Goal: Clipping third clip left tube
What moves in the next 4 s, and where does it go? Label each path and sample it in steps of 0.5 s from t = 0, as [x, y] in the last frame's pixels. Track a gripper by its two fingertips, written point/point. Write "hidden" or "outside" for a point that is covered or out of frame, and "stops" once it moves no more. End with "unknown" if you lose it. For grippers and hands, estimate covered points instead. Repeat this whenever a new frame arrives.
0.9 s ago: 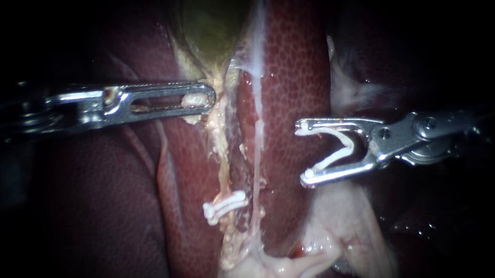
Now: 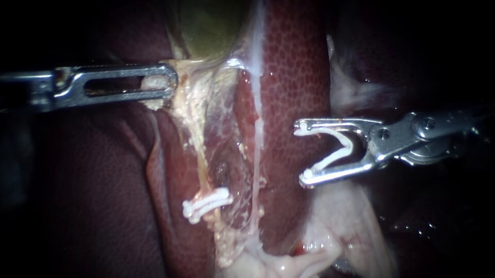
white surgical clip: [325, 148] [288, 156] [252, 164] [228, 169] [207, 172] [190, 175] [188, 174] [185, 173] [184, 171]
right gripper: [295, 125]/[300, 182] [261, 135]/[265, 188] [227, 144]/[230, 194] [203, 150]/[208, 198] [181, 155]/[188, 202] [163, 159]/[171, 205] [161, 163]/[167, 200] [159, 171]/[161, 186] [158, 170]/[160, 183]

